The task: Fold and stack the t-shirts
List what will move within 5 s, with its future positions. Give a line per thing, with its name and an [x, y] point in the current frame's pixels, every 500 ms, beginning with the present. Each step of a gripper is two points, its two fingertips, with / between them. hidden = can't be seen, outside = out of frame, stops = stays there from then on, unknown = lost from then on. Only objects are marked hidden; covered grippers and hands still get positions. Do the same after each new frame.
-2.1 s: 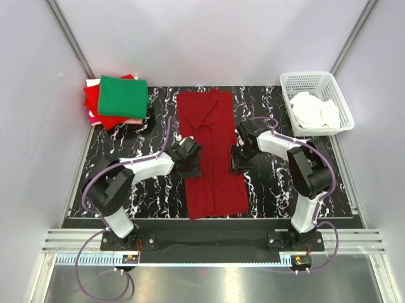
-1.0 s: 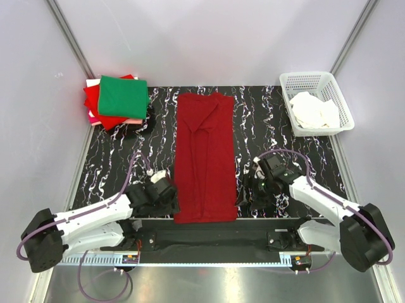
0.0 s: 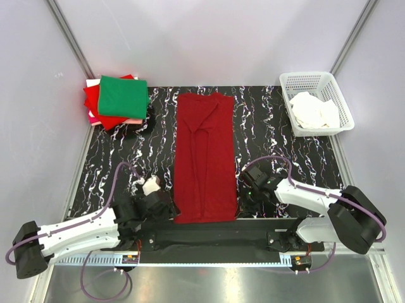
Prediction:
dark red t-shirt: [205, 158] [205, 158] [208, 163] [208, 159] [207, 146] [207, 142] [207, 140] stops
left gripper: [175, 221]/[180, 213] [177, 220]/[178, 217] [187, 224]/[189, 221] [189, 212]/[190, 209] [177, 176]/[179, 173] [179, 150]/[182, 148] [182, 140]/[184, 138] [177, 139]/[182, 135] [189, 145]/[192, 143] [194, 137]/[198, 136] [181, 128]/[189, 125]
right gripper: [235, 216]/[242, 217] [235, 215]/[239, 217] [240, 217]/[243, 218] [238, 201]/[241, 203] [238, 162]/[240, 164] [236, 143]/[239, 145] [231, 131]/[238, 135] [234, 133]/[246, 136] [229, 139]/[234, 140] [226, 130]/[231, 131] [231, 130]/[240, 136]

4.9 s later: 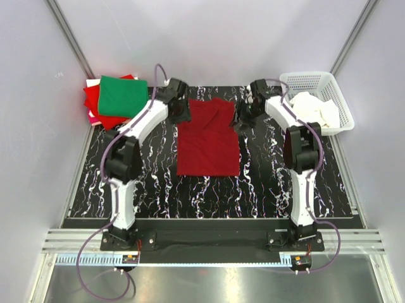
dark red t-shirt: [207, 138] [207, 138] [207, 138] [207, 140] [209, 149] [210, 162] [215, 162] [219, 163] [221, 165] stops
left gripper: [182, 123]/[190, 120] [178, 149]/[186, 144] [174, 175]/[182, 168] [182, 174]/[185, 172] [187, 185]/[189, 183] [182, 195]/[184, 192] [174, 168]/[178, 163] [198, 194]/[202, 189] [221, 218]/[224, 213] [221, 221]/[224, 216] [220, 224]/[224, 219]
right gripper: [230, 126]/[239, 131] [233, 148]/[241, 154] [235, 170]/[243, 176] [235, 170]/[238, 172] [240, 176]/[242, 178] [245, 180]/[247, 183] [244, 158]/[246, 160] [247, 166]/[250, 167] [252, 187]/[255, 189] [252, 191]/[255, 193] [252, 195]/[256, 197]

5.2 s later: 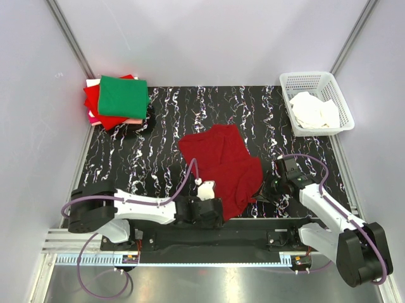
dark red t-shirt: [223, 169] [222, 169] [219, 173] [215, 174] [212, 167] [211, 156] [210, 147] [210, 146] [215, 150] [230, 170] [230, 171]
left gripper: [220, 225]/[223, 221] [217, 222]/[219, 219] [203, 220]/[205, 217] [190, 214]/[192, 211] [181, 191]/[183, 188] [179, 158]/[181, 156] [179, 134]/[184, 131] [172, 142]/[186, 137] [186, 169]/[197, 162] [219, 192]/[229, 188] [203, 166]/[211, 161]
right gripper: [252, 196]/[256, 199] [252, 196]/[255, 199] [251, 199]/[254, 201] [250, 199]/[253, 202] [245, 179]/[248, 181] [238, 152]/[242, 154] [234, 129]/[239, 132] [241, 135]/[255, 143] [248, 164]/[262, 178] [248, 162]/[264, 173] [243, 165]/[256, 170]

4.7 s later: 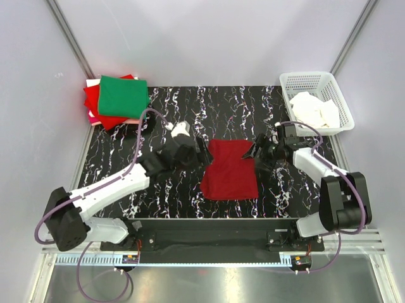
dark red t-shirt: [230, 170] [230, 171] [230, 171] [230, 171] [227, 170] [227, 171] [227, 171] [229, 172] [223, 169] [182, 138] [166, 123]
left gripper: [204, 166]/[212, 159] [203, 166]/[209, 163] [208, 166]/[217, 162] [213, 154]/[222, 150] [202, 150]/[209, 148] [185, 151]/[191, 148] [198, 155]/[209, 150] [217, 162]/[222, 160] [207, 155]/[211, 153] [173, 122]/[177, 120] [159, 107]/[163, 105]
right gripper: [242, 157]/[261, 168] [244, 171]/[251, 172] [244, 171]/[251, 172] [244, 171]/[251, 172] [242, 170]/[249, 172] [242, 170]/[249, 172] [242, 170]/[249, 172] [242, 171]/[249, 172] [235, 164]/[249, 173] [221, 178]/[234, 186] [216, 179]/[229, 186]

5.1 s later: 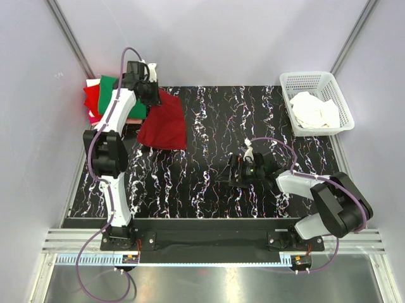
dark red t-shirt: [164, 122] [149, 102] [136, 94] [129, 94] [124, 96] [120, 97] stops
left gripper: [158, 105]/[161, 104] [144, 89]/[148, 87] [129, 82]/[133, 79] [116, 82]/[120, 79] [107, 87]/[110, 84] [99, 95]/[104, 91] [95, 100]/[98, 92] [95, 102]/[82, 85] [103, 113]/[82, 94] [126, 144]/[110, 121] [138, 160]/[129, 135]

